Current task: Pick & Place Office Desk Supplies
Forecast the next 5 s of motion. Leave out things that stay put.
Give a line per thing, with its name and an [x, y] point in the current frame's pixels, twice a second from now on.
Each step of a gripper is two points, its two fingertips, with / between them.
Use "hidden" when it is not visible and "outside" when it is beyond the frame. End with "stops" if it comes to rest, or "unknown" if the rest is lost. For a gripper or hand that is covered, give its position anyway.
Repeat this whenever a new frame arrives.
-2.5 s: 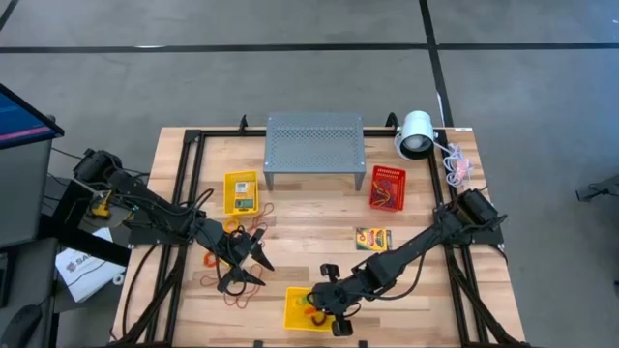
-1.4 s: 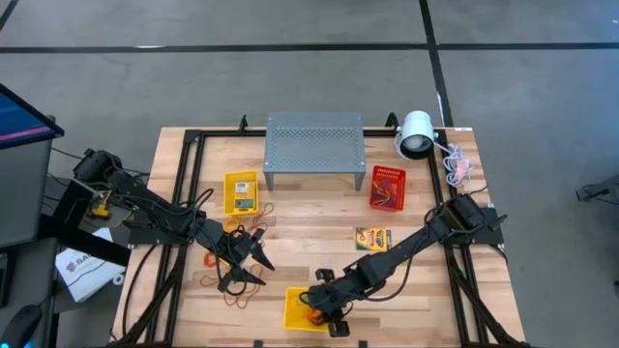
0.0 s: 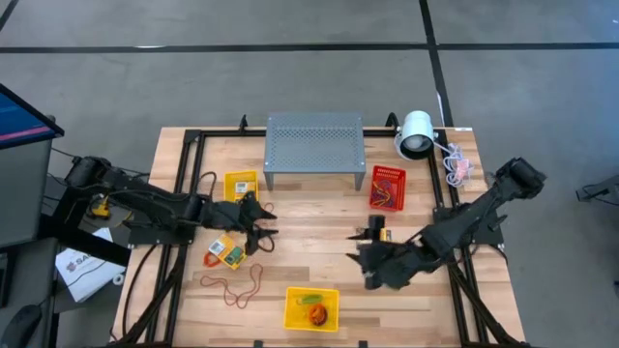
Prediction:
robot's left gripper: [276, 218]/[278, 231] [258, 211]/[259, 222] [262, 229]/[265, 239] [266, 224]/[272, 230] [257, 233]/[264, 238] [245, 238]/[252, 243] [244, 236]/[252, 241] [248, 232]/[255, 237] [249, 235]/[253, 238] [250, 240]/[250, 240] [256, 237]/[256, 237]
robot's right gripper: [347, 255]/[348, 240] [370, 246]/[370, 231] [366, 238]/[367, 223] [363, 242]/[364, 228] [364, 248]/[364, 234] stops

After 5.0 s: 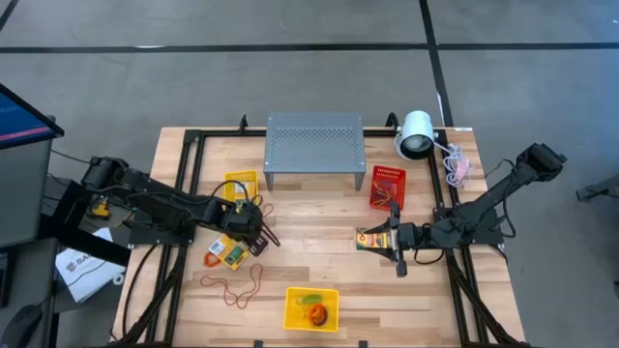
red rubber band: [261, 219] [264, 225] [280, 242] stops
red rubber band: [257, 236] [262, 234] [280, 239] stops
robot's left gripper: [256, 237]/[256, 237] [267, 236]/[267, 236] [274, 230]/[274, 230] [288, 238]/[289, 241] [289, 239]/[290, 250] [271, 234]/[275, 245] [268, 230]/[276, 237] [269, 233]/[278, 239] [267, 234]/[276, 239] [263, 236]/[272, 241] [262, 238]/[270, 242]

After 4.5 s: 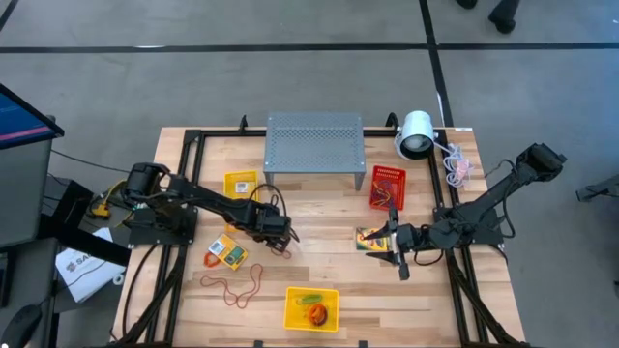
red rubber band: [280, 242] [280, 242] [280, 242] [281, 236] [283, 229] [295, 232] [297, 243] [298, 248] [298, 250] [297, 251] [303, 251]
robot's left gripper: [263, 236]/[272, 241] [262, 238]/[270, 242] [265, 241]/[265, 241] [273, 230]/[273, 230] [281, 219]/[281, 219] [290, 225]/[290, 225] [290, 247]/[290, 247] [296, 244]/[296, 244] stops
robot's right gripper: [366, 254]/[364, 240] [366, 254]/[364, 240] [366, 254]/[364, 240] [366, 254]/[364, 240] [366, 254]/[364, 240] [348, 248]/[348, 234] [349, 243]/[349, 229] [340, 237]/[338, 224] [312, 247]/[308, 232] [298, 252]/[293, 239] [297, 248]/[297, 247]

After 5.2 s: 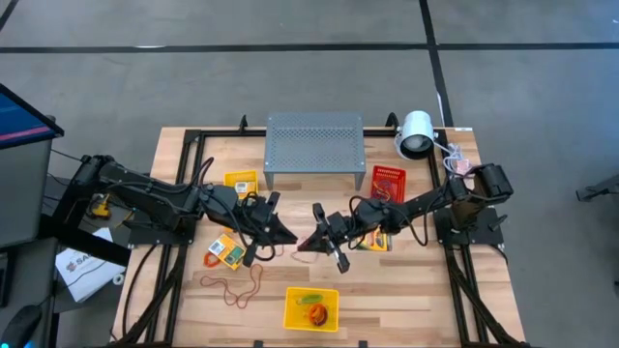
red rubber band: [305, 251] [328, 236] [351, 213] [365, 201] [378, 191] [383, 190] [383, 190] hidden hidden [384, 191] [384, 191]
robot's left gripper: [298, 240]/[297, 242] [302, 226]/[298, 241] [299, 224]/[296, 240] [281, 216]/[279, 231] [271, 217]/[268, 230] [270, 220]/[267, 233] [270, 220]/[267, 233] [270, 221]/[267, 234] [270, 222]/[267, 234] [270, 221]/[267, 234] [271, 217]/[268, 229]
robot's right gripper: [297, 249]/[297, 249] [312, 242]/[312, 242] [349, 213]/[349, 213] [369, 199]/[369, 199] [386, 185]/[386, 185] [392, 179]/[392, 179] [388, 192]/[388, 192] [386, 196]/[386, 196] [382, 198]/[389, 188] [369, 195]/[375, 184] [358, 228]/[355, 210]

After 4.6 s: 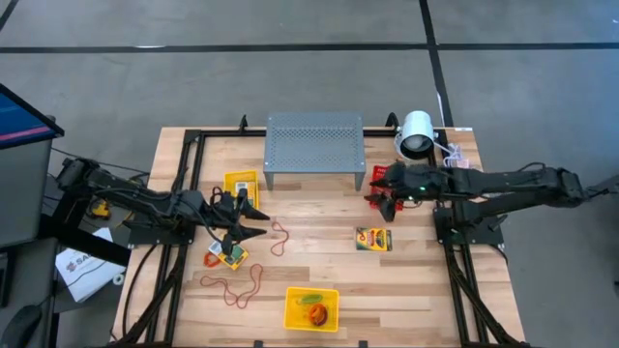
robot's left gripper: [270, 218]/[267, 231] [271, 220]/[269, 232] [276, 236]/[275, 249] [278, 220]/[282, 231] [286, 227]/[294, 233] [288, 236]/[295, 242] [332, 224]/[333, 232] [273, 168]/[273, 186] [276, 148]/[285, 160] [273, 197]/[284, 204] [282, 216]/[293, 223]
robot's right gripper: [364, 197]/[369, 185] [355, 232]/[353, 215] [345, 239]/[343, 223] [346, 246]/[344, 230] [353, 263]/[349, 246] [357, 273]/[352, 255] [359, 275]/[354, 258] [361, 278]/[355, 260] [357, 270]/[352, 252] [358, 271]/[354, 254] [362, 275]/[357, 257]

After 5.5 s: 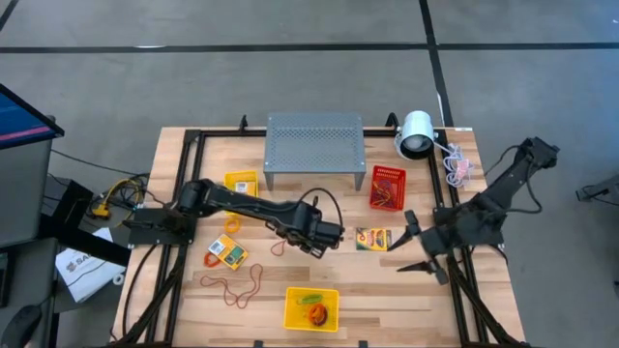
red rubber band: [280, 239] hidden hidden hidden hidden hidden hidden hidden [318, 228] [327, 241] [329, 242]
robot's left gripper: [290, 235]/[301, 242] [285, 248]/[296, 253] [280, 248]/[289, 249] [279, 251]/[287, 253] [279, 253]/[286, 254] [277, 255]/[282, 256] [280, 256]/[280, 256] [299, 238]/[299, 238] [319, 226]/[319, 226] [324, 240]/[324, 240] [326, 244]/[326, 244]
robot's right gripper: [396, 271]/[388, 252] [409, 281]/[399, 262] [408, 278]/[398, 259] [406, 276]/[396, 257] [406, 276]/[397, 257] [406, 276]/[397, 257] [406, 276]/[397, 257] [406, 276]/[397, 257] [389, 269]/[384, 250] [355, 234]/[354, 217] [331, 247]/[326, 231]

